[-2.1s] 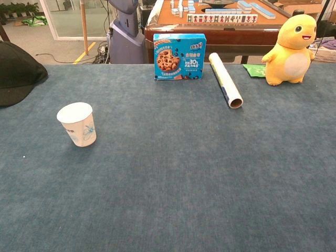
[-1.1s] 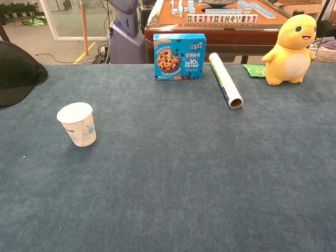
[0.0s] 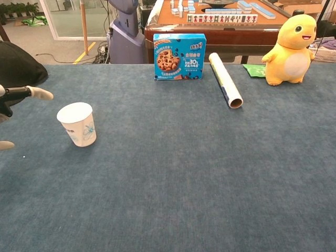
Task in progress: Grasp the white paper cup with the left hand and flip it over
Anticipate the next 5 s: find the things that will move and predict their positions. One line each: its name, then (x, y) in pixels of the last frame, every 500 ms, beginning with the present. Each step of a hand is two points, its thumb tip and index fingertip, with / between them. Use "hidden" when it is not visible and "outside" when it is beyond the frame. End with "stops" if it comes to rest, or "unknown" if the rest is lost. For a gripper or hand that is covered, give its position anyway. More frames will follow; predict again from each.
white paper cup: (78, 124) (78, 124) (78, 124) (78, 124) (78, 124) (78, 123) (78, 122) (74, 123) (74, 122) (71, 122) (66, 120)
left five-fingered robot hand: (13, 145)/(52, 97) (34, 147)/(71, 101) (48, 141)/(86, 96) (62, 135)/(99, 96) (75, 134)/(111, 104) (78, 135)/(110, 110) (72, 131)/(99, 109) (63, 132)/(92, 111) (62, 129)/(90, 109) (60, 129)/(86, 109) (56, 127)/(76, 106)

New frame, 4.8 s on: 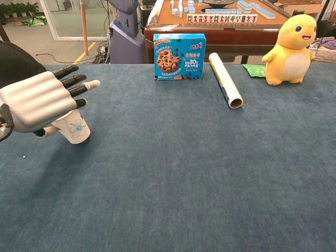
white paper cup: (69, 122) (61, 118) (49, 125) (36, 132) (29, 138) stops
left five-fingered robot hand: (58, 129)/(82, 108) (52, 125)/(66, 103) (40, 133)/(51, 109) (28, 139)/(36, 117) (20, 143)/(31, 115) (18, 141)/(36, 109) (20, 142)/(43, 111) (19, 148)/(42, 119) (21, 151)/(44, 123) (24, 152)/(43, 127) (24, 151)/(38, 129)

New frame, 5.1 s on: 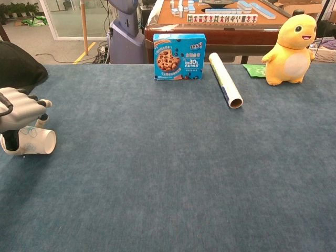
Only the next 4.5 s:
white paper cup: (28, 140) (35, 136) (46, 113) (35, 104) (28, 114) (25, 121) (21, 125) (16, 130) stops
left five-fingered robot hand: (24, 151)/(37, 129) (35, 145)/(41, 123) (52, 122)/(43, 96) (41, 113)/(30, 88) (35, 123)/(22, 100) (32, 129)/(18, 106) (27, 133)/(14, 109) (17, 141)/(20, 106) outside outside

